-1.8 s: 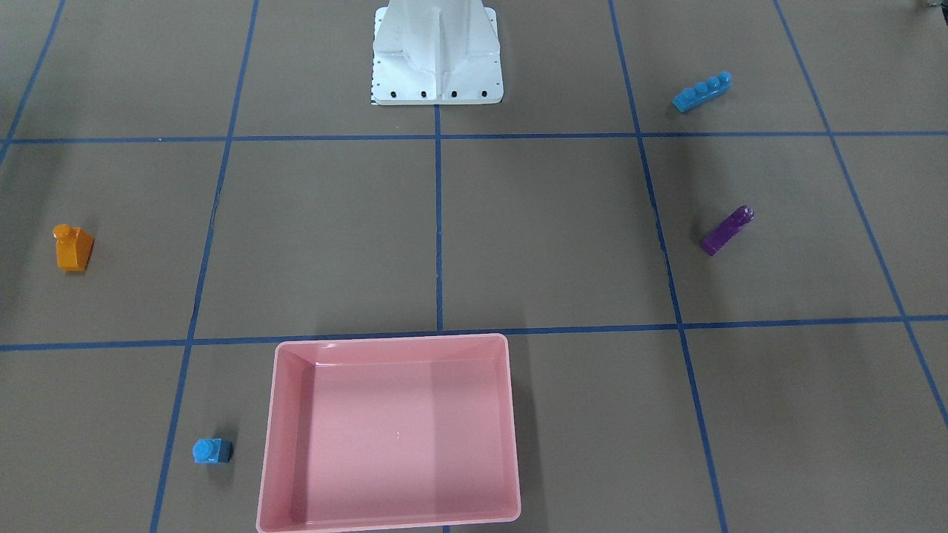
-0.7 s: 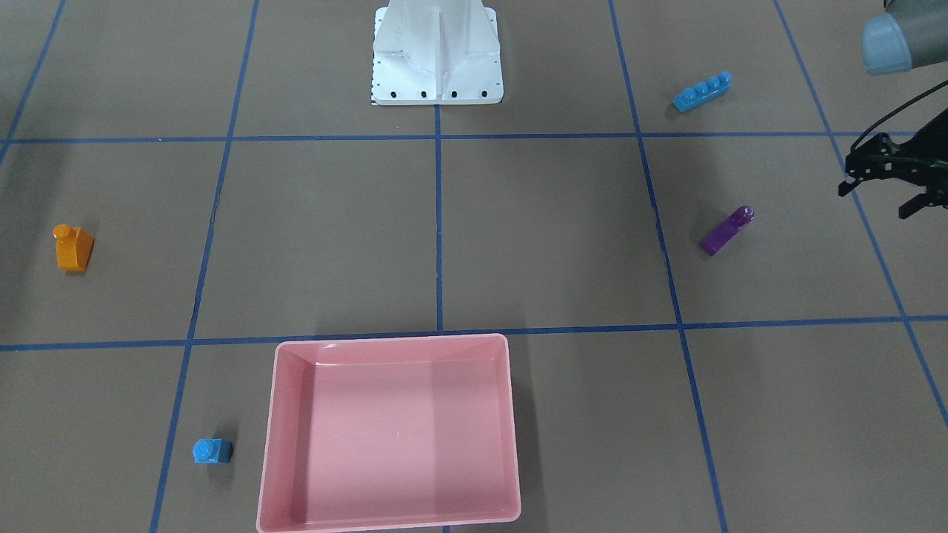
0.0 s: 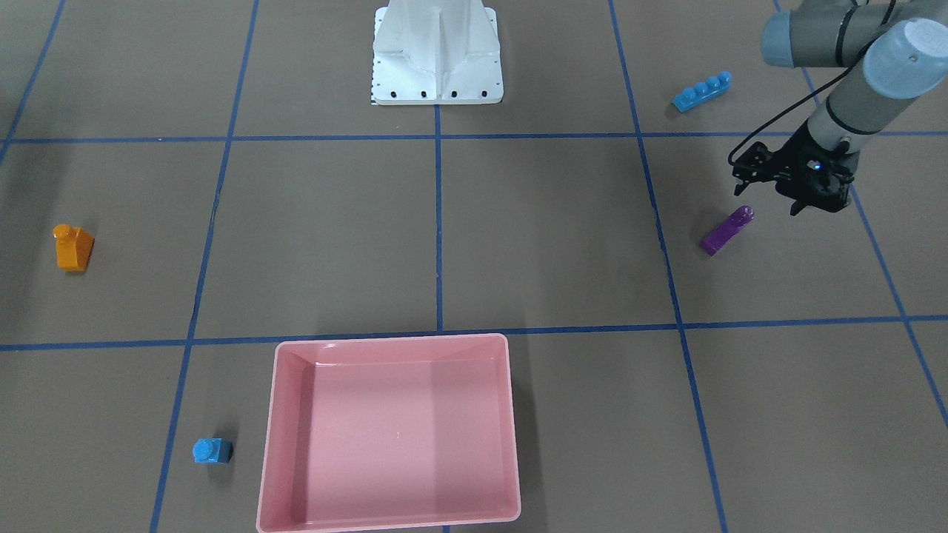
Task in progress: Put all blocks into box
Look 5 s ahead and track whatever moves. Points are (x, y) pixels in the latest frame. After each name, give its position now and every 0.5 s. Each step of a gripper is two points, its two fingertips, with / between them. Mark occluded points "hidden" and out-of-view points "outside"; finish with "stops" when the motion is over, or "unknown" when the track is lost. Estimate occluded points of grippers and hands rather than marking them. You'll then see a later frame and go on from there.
purple block: (727, 231) (727, 231) (727, 231) (727, 231) (719, 213) (710, 196) (683, 191) (641, 197) (599, 202) (521, 325) (479, 379)
orange block: (73, 249) (73, 249) (73, 249) (73, 249) (73, 249) (73, 249) (73, 249) (73, 249) (73, 249) (56, 246) (86, 269)
robot's left gripper: (791, 212)/(739, 194) (768, 229)/(719, 210) (755, 230)/(708, 211) (749, 230)/(706, 213) (733, 224)/(716, 217) (725, 193)/(707, 186) (685, 170)/(663, 164) (639, 160)/(615, 156) (606, 178)/(581, 176) (517, 307)/(492, 309) (457, 386)/(432, 389)
robot's right gripper: outside outside outside outside outside (5, 223)/outside (83, 247)/(26, 257) (98, 248)/(44, 256) (89, 243)/(58, 247) (73, 241)/(54, 244) (30, 237)/(12, 242)

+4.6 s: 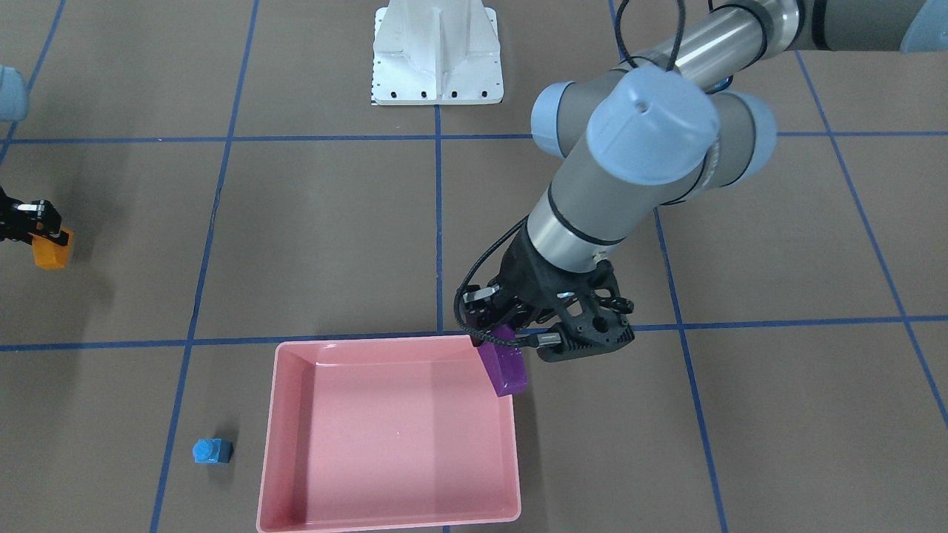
purple block: (501, 360) (473, 385) (445, 411) (425, 429) stops
orange block: (52, 246) (97, 276) (142, 306) (200, 343) (291, 401) (352, 439) (367, 445) (382, 451) stops
robot's left gripper: (500, 335)/(475, 338) (453, 389)/(427, 392) (472, 363)/(412, 368) (595, 314)/(535, 313) (695, 214)/(638, 198) (728, 146)/(675, 129) (720, 128)/(669, 110) stops
robot's right gripper: (64, 240)/(45, 243) (23, 241)/(4, 246) (59, 284)/(37, 289) (241, 328)/(216, 329) (360, 389)/(334, 391) (351, 433)/(303, 436) (297, 443)/(225, 451) (227, 445)/(158, 456) (230, 449)/(164, 456) (239, 437)/(182, 443) (220, 445)/(191, 448)

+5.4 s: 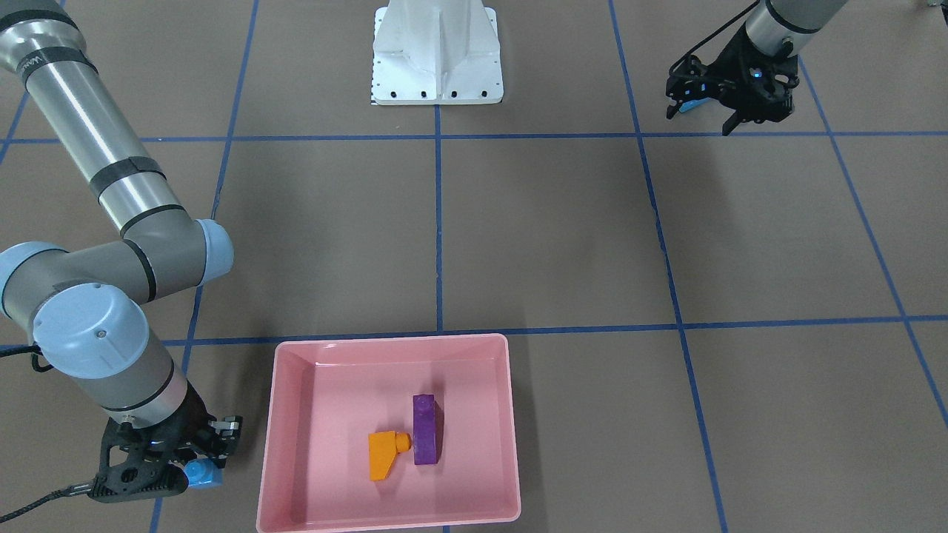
small blue block: (201, 472) (237, 459) (278, 450) (318, 446) (351, 443) stops
long blue block: (702, 92) (702, 92) (702, 92) (702, 92) (702, 92) (702, 92) (702, 92) (700, 90) (691, 79) (681, 68) (666, 75)
robot's left gripper: (722, 132)/(671, 116) (743, 121)/(693, 105) (737, 98)/(692, 79) (736, 83)/(694, 63) (728, 80)/(688, 60) (721, 84)/(683, 64) (717, 94)/(680, 74) (711, 97)/(680, 80) (702, 97)/(684, 86) (687, 73)/(672, 66) (675, 73)/(659, 65)
robot's right gripper: (222, 459)/(197, 462) (258, 443)/(231, 446) (311, 427)/(284, 427) (341, 417)/(316, 417) (364, 421)/(307, 420) (358, 421)/(288, 421) (331, 388)/(255, 390) (291, 357)/(207, 362) (272, 358)/(185, 364) (196, 338)/(106, 348) (86, 261)/(3, 274)

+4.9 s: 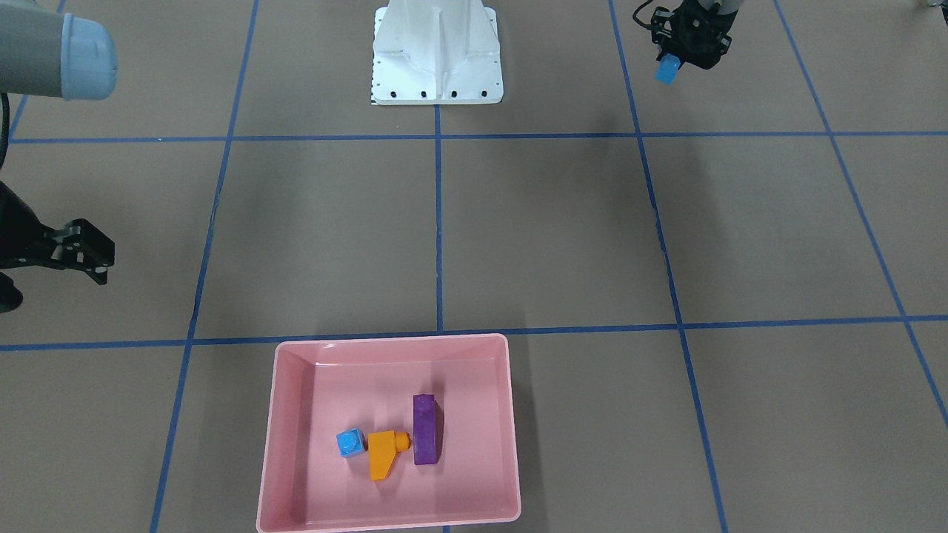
long blue block: (674, 59) (640, 131) (605, 202) (553, 280) (458, 376) (398, 430) (398, 415) (397, 409) stops
robot's left gripper: (677, 67)/(661, 60) (665, 111)/(646, 105) (659, 179)/(636, 174) (557, 296)/(528, 297) (445, 411)/(415, 416) (408, 431)/(379, 436) (415, 428)/(369, 437) (423, 416)/(346, 428) (417, 413)/(339, 424) (409, 406)/(331, 415) (402, 399)/(324, 407)
robot's right gripper: (102, 278)/(16, 290) (36, 227)/outside outside outside outside outside outside outside outside outside outside

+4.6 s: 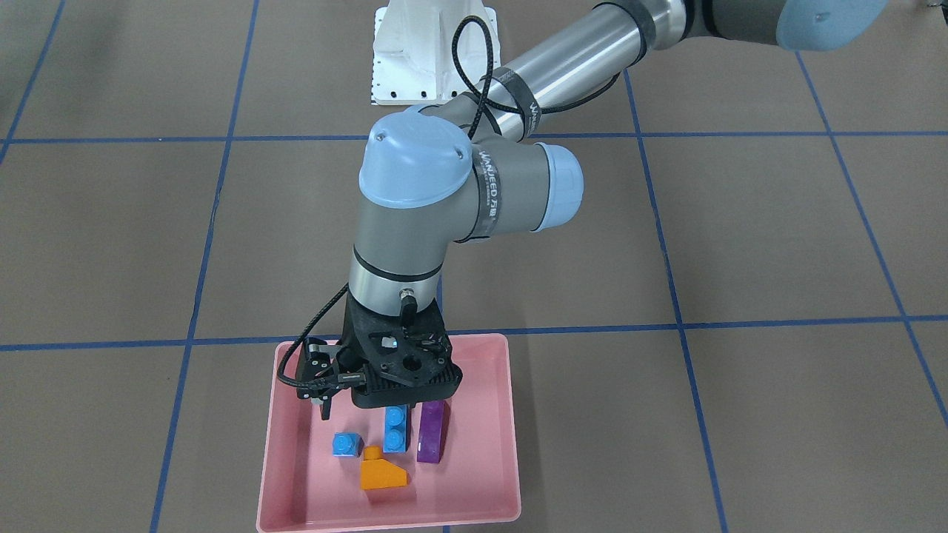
orange block: (382, 471) (382, 471) (382, 471) (382, 471) (382, 471) (382, 471) (382, 471) (382, 471) (384, 478) (390, 494) (390, 494)
green block: hidden hidden hidden hidden hidden hidden (6, 264) (186, 340) (317, 391) (373, 402) (371, 395)
robot's left gripper: (407, 403)/(329, 412) (401, 397)/(323, 405) (397, 394)/(319, 401) (442, 365)/(369, 370) (562, 288)/(496, 287) (707, 275)/(646, 274) (795, 272)/(733, 267) (898, 272)/(835, 261) outside/(886, 276) outside/(897, 273) outside/(920, 272)
robot's right gripper: outside outside outside outside outside outside outside (196, 350)/(165, 353) (340, 414)/(312, 415) (361, 431)/(309, 433) (258, 423)/(169, 435)

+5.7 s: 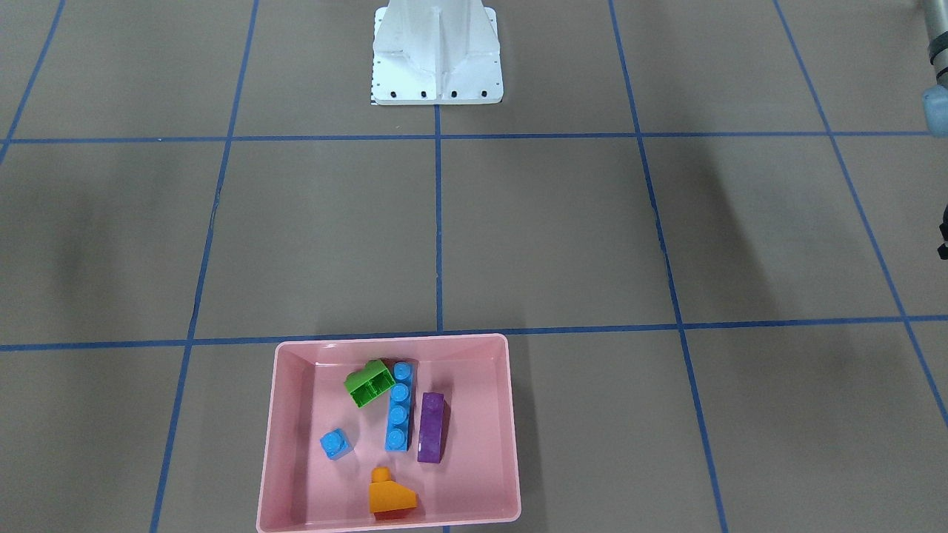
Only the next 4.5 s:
robot's left gripper: outside/(944, 257) outside/(947, 233) outside/(947, 196) outside/(946, 195) outside/(946, 197) outside/(939, 196) outside/(938, 193) outside/(935, 182) outside/(936, 186) outside/(939, 198)

